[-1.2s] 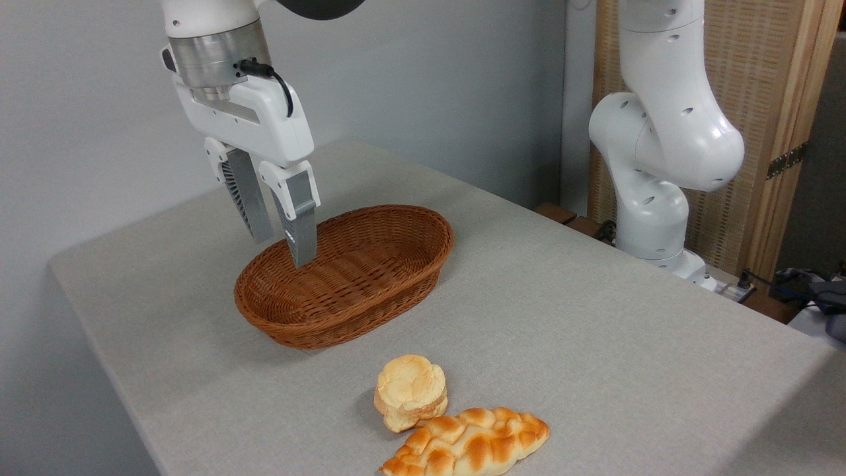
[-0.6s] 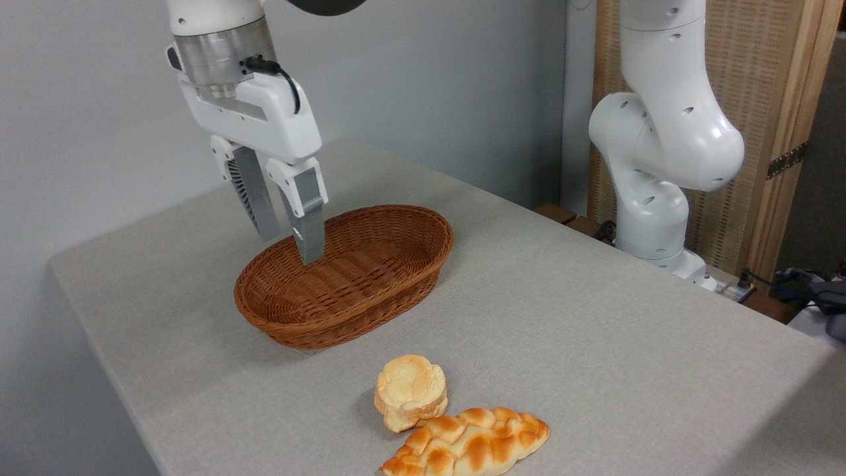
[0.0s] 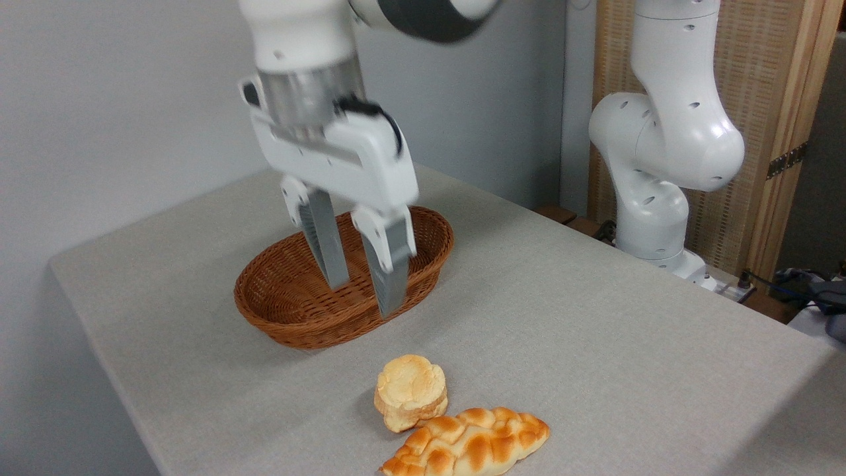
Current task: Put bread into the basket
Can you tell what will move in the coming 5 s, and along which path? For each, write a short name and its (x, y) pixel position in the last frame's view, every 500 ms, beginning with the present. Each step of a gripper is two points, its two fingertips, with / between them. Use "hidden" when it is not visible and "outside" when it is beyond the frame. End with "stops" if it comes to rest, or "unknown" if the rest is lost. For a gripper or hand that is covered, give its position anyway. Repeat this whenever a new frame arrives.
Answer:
round pale bread roll: (411, 393) (411, 393) (411, 393) (411, 393) (408, 392) (398, 386) (367, 354) (308, 277) (295, 256) (297, 272) (300, 292)
robot gripper: (338, 286)/(390, 312) (385, 356)/(432, 394) (383, 361)/(430, 399) (386, 377)/(430, 411) (385, 384)/(422, 414) (379, 377)/(406, 401) (349, 341)/(374, 364) (294, 267)/(316, 288) (282, 248)/(302, 268) (284, 245)/(313, 271) (287, 242)/(328, 276)

